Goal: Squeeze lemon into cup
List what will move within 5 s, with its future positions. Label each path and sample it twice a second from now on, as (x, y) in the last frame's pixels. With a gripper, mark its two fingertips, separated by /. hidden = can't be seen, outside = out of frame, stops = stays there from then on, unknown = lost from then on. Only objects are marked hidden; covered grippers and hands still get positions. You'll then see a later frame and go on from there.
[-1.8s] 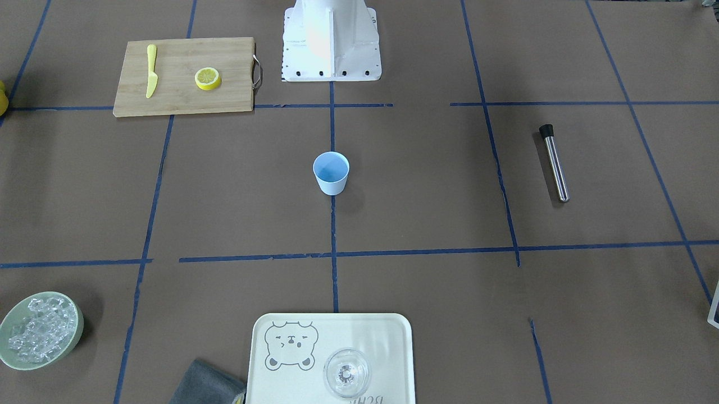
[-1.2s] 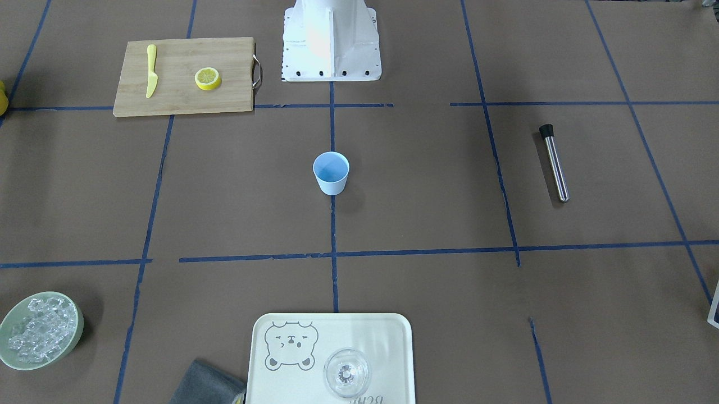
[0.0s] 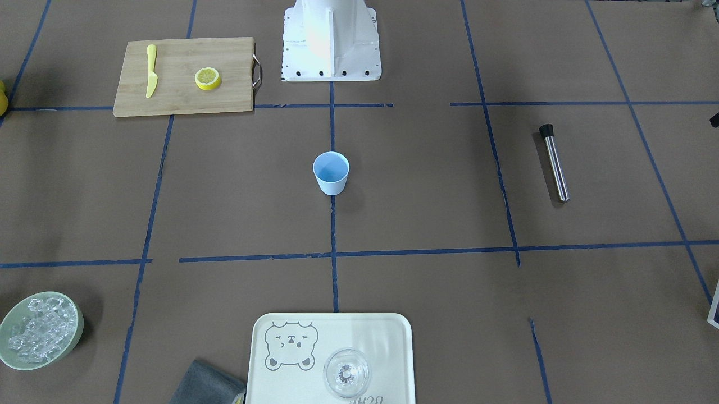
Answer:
robot's right gripper: outside (66, 123)/(26, 132) (149, 97)/(111, 104) (194, 82)/(158, 86) (217, 76)/(183, 77) (224, 79)/(189, 79) (221, 84)/(187, 83) (220, 82)/(190, 81) (220, 80)/(193, 79) (219, 78)/(197, 78) (215, 75)/(198, 75)

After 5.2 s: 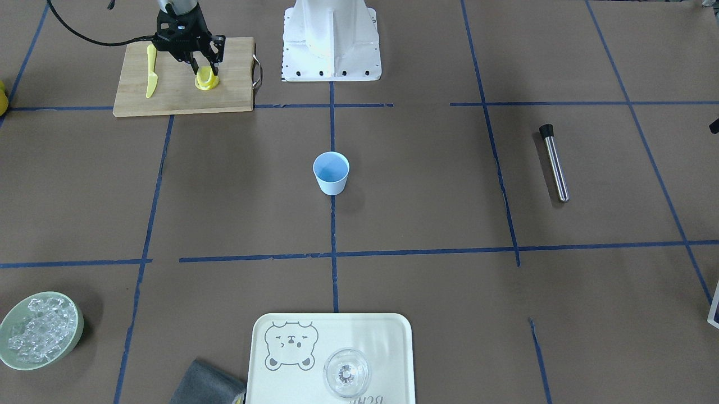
yellow lemon slice: (204, 75) (203, 76) (208, 77) (223, 80) (238, 83) (267, 105) (298, 129) (329, 153) (331, 162) (331, 171) (331, 175)
yellow lemon slice: (208, 80) (209, 82) (218, 84) (238, 86) (259, 88) hidden hidden hidden hidden hidden hidden
robot's right gripper: (215, 74)/(199, 74) (213, 75)/(199, 75) (213, 74)/(198, 74) (220, 75)/(208, 75) (246, 78)/(233, 79) (284, 96)/(269, 97) (321, 130)/(306, 129) (341, 151)/(326, 150) (343, 156)/(326, 155) (346, 156)/(317, 155) (349, 155)/(313, 152)

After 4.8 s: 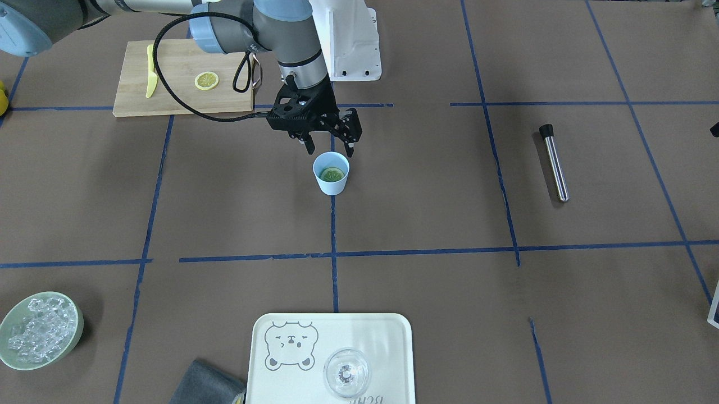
steel muddler with black tip: (554, 163) (554, 163) (554, 163) (554, 163) (554, 163) (554, 163) (553, 163) (552, 162) (519, 157) (469, 151) (418, 144)
robot's left gripper: outside/(714, 134) outside/(689, 144) (652, 171)/(614, 166) (599, 177)/(563, 174) (583, 182)/(549, 180) (576, 184)/(546, 182) (571, 185)/(545, 183) (561, 185)/(549, 184) (540, 178)/(529, 176) (461, 171)/(448, 165) (393, 163)/(379, 154)
robot's right gripper: (349, 155)/(313, 153) (345, 154)/(307, 152) (296, 148)/(257, 148) (219, 153)/(177, 155) (189, 157)/(146, 159) (186, 157)/(143, 159) (186, 157)/(143, 159) (187, 157)/(144, 159) (186, 157)/(143, 159) (183, 157)/(140, 159) (177, 158)/(133, 160)

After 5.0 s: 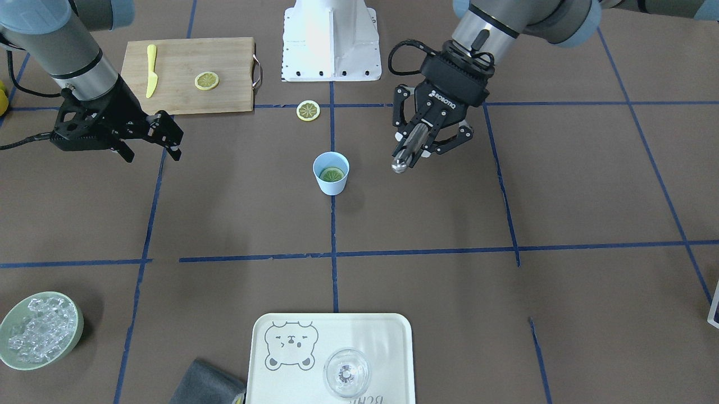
steel muddler with black tip: (413, 144) (380, 151) (347, 158) (330, 160) (326, 158) (325, 162) (326, 169) (327, 172) (327, 173) (327, 163) (327, 146)
robot's left gripper: (387, 161)/(373, 152) (349, 155)/(335, 145) (332, 162)/(317, 154) (327, 165)/(313, 158) (322, 162)/(308, 155) (323, 170)/(310, 163) (325, 176)/(312, 169) (325, 180)/(312, 173) (325, 181)/(313, 174) (318, 169)/(305, 162) (312, 139)/(298, 130)

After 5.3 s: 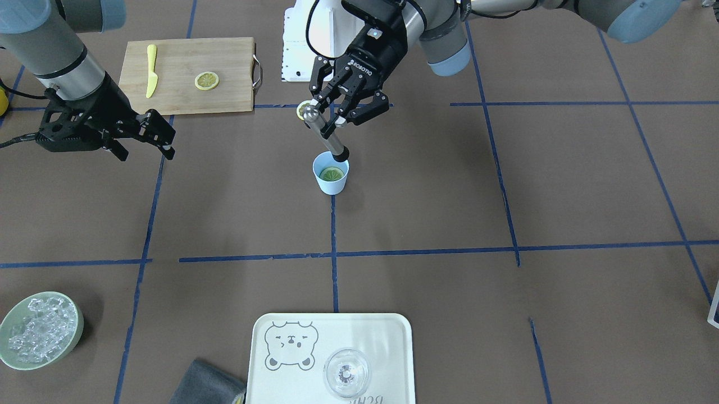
steel muddler with black tip: (327, 135) (400, 140) (474, 146) (547, 151) (569, 156) (564, 162) (561, 167) stops
robot's left gripper: (319, 135)/(305, 126) (374, 173)/(362, 163) (486, 183)/(474, 174) (568, 175)/(556, 173) (583, 181)/(572, 182) (574, 186)/(563, 186) (569, 189)/(558, 189) (571, 190)/(559, 190) (571, 191)/(560, 191) (577, 191)/(555, 191) (586, 187)/(548, 185)

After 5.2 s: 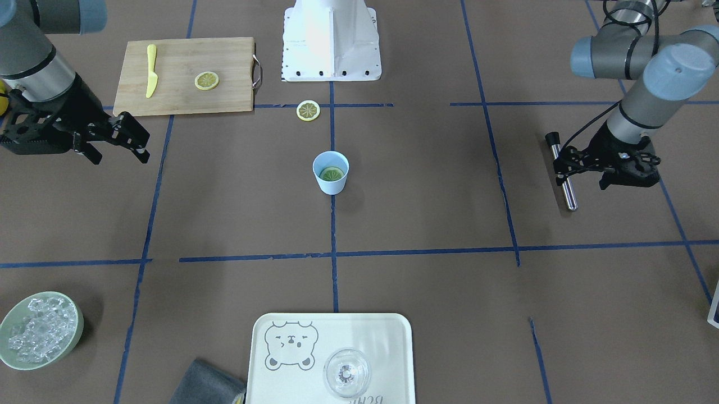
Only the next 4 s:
robot's left gripper: (599, 187)/(558, 183) (679, 171)/(635, 160) outside/(696, 143) outside outside outside outside outside outside
robot's right gripper: (146, 160)/(102, 161) (55, 168)/(7, 172) outside outside outside outside outside outside outside

